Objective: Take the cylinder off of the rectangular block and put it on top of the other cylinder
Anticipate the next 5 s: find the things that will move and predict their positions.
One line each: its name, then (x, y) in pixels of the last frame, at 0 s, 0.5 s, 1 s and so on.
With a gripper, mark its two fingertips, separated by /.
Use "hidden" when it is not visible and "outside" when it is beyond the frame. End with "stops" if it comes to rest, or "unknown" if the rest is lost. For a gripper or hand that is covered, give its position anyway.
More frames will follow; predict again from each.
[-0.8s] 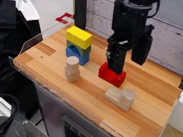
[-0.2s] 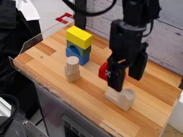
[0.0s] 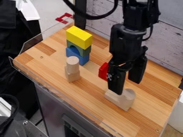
natural wooden cylinder: (128, 98) (128, 98) (128, 98) (128, 98) (128, 98) (129, 99) (122, 86) (102, 58) (83, 54) (79, 52) (75, 51)
black robot gripper: (117, 92)/(134, 81) (116, 91)/(132, 80) (118, 93)/(132, 82) (120, 95)/(134, 83) (120, 99)/(134, 86) (123, 101)/(134, 91) (117, 88)/(128, 81) (96, 60)/(109, 53) (76, 56)/(89, 49) (72, 54)/(85, 48) (68, 52)/(81, 46)

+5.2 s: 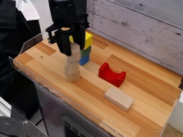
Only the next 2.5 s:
natural wooden cylinder: (73, 52) (72, 54) (72, 56) stops
black robot gripper: (67, 54)/(80, 47) (65, 56)/(78, 49) (67, 54)/(83, 47) (72, 45)/(93, 38) (95, 66)/(120, 57) (111, 82)/(136, 73)

